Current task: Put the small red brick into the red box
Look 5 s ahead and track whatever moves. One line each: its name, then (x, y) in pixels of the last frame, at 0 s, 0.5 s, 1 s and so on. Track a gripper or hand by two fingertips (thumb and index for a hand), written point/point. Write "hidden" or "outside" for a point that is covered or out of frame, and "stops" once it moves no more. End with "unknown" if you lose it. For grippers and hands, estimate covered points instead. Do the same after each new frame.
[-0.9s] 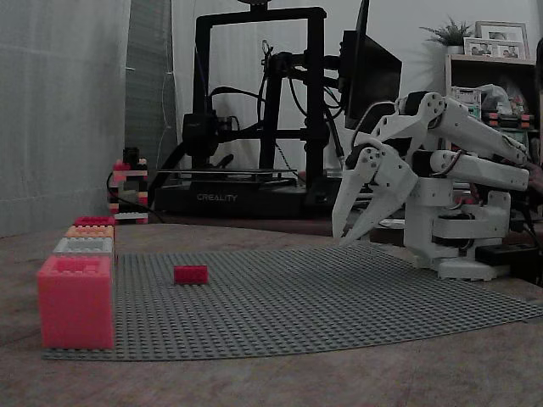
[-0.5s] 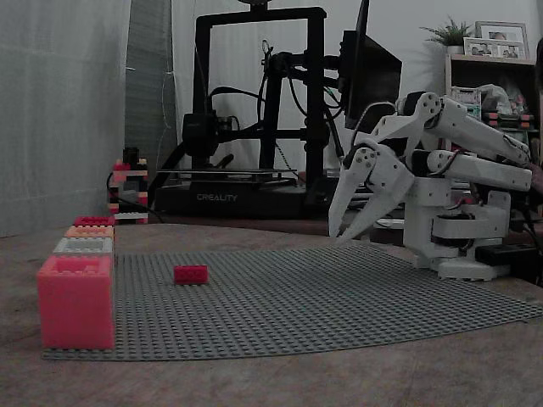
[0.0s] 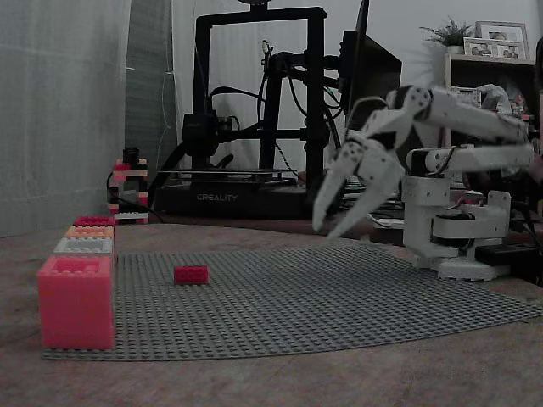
small red brick: (191, 275) (191, 275) (191, 275) (191, 275) (191, 275) (191, 275) (191, 275) (191, 275) (186, 269) (167, 243) (144, 218)
human hand on the left: outside (452, 165)/(447, 170) (451, 169)/(445, 176) (450, 171)/(445, 179) (451, 177)/(445, 184) (451, 178)/(446, 185) (451, 179)/(446, 186) (451, 180)/(446, 187) (451, 180)/(446, 187) outside outside
human hand on the right: outside (512, 131)/(507, 137) (503, 127)/(497, 132) (500, 125)/(494, 129) (495, 123)/(489, 127) (494, 123)/(488, 127) (493, 123)/(487, 127) stops
gripper: (326, 237)/(319, 232) (270, 224)/(261, 219) (219, 238)/(207, 229) (207, 252)/(194, 242) (201, 272)/(187, 263) (200, 279)/(187, 270) (200, 279)/(190, 272) (195, 282)/(188, 276) (192, 281)/(189, 278) (191, 279)/(187, 276) (132, 195)/(128, 191)

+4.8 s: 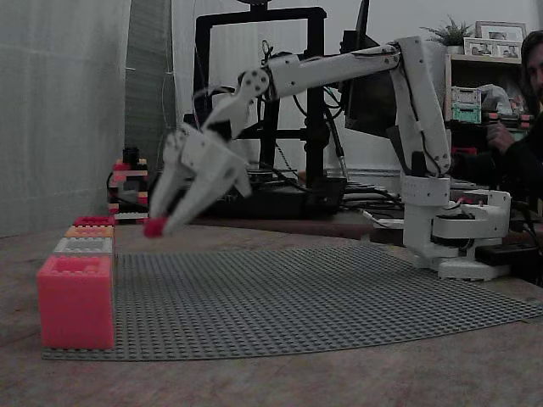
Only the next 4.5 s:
small red brick: (156, 227) (125, 205) (106, 200) (98, 204) hidden hidden hidden hidden hidden hidden
human hand on the left: outside outside outside outside outside (447, 142)/(442, 149) outside outside outside (472, 197)/(465, 192)
human hand on the right: (496, 123)/(488, 129) (487, 126)/(478, 133) (481, 128)/(473, 135) (480, 128)/(471, 135) (488, 126)/(479, 134) (509, 130)/(502, 135) (520, 155)/(518, 163) outside outside outside
gripper: (163, 237)/(158, 234) (116, 192)/(113, 187) (101, 205)/(99, 201) (97, 211)/(93, 205) (98, 215)/(95, 210) (166, 182)/(166, 182) (322, 247)/(322, 247) (338, 245)/(338, 245) stops

